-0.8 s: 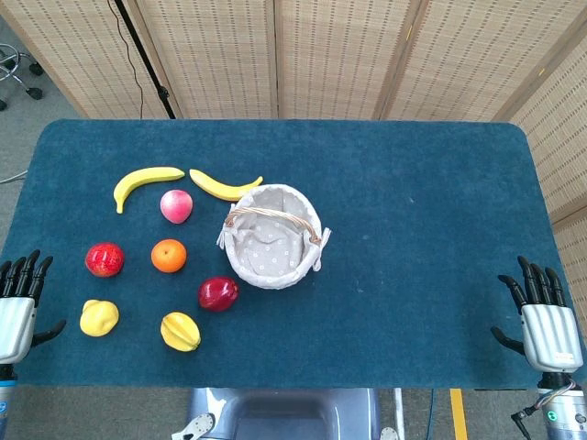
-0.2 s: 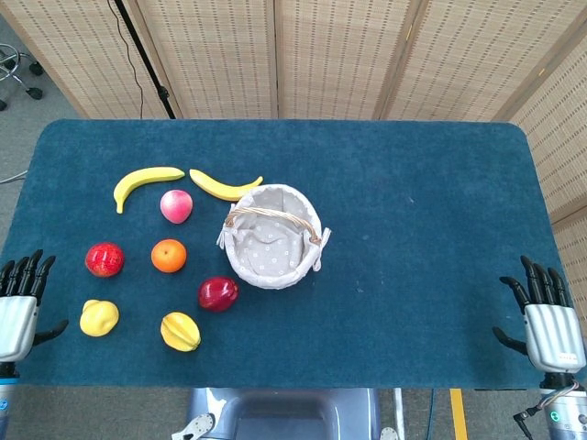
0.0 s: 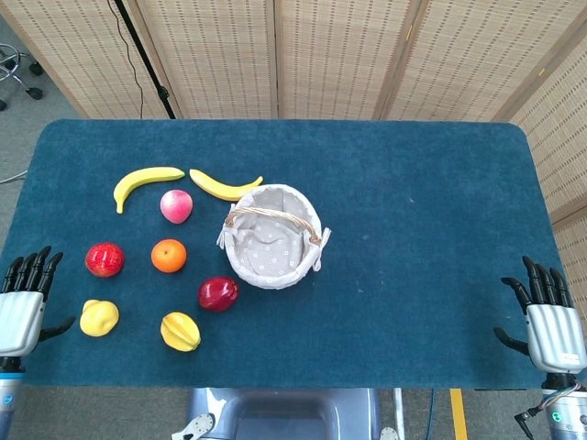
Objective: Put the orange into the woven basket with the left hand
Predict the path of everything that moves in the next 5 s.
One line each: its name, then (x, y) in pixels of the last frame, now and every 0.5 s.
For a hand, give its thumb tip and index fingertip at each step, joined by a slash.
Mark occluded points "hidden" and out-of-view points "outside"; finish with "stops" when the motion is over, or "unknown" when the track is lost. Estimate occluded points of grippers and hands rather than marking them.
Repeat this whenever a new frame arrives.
orange: (169, 256) (169, 256) (169, 256) (169, 256) (165, 259) (169, 257) (185, 248) (217, 243) (241, 253) (262, 250) (274, 225)
left robot hand: (74, 318)/(62, 253) (101, 306)/(97, 242) (144, 293)/(150, 233) (165, 284)/(173, 236) (167, 278)/(172, 240) (169, 277)/(178, 236) (185, 269)/(197, 226) (214, 263)/(229, 221) (237, 273)/(256, 234) (235, 280)/(264, 217) (183, 279)/(200, 214)
right robot hand: (494, 329)/(502, 280) (497, 330)/(505, 280) (501, 330)/(510, 280) (498, 331)/(507, 281) (496, 333)/(505, 282) (499, 332)/(508, 282) (502, 331)/(513, 281) (511, 329)/(525, 279) (518, 327)/(536, 278) (516, 328)/(532, 279) (514, 328)/(528, 280)

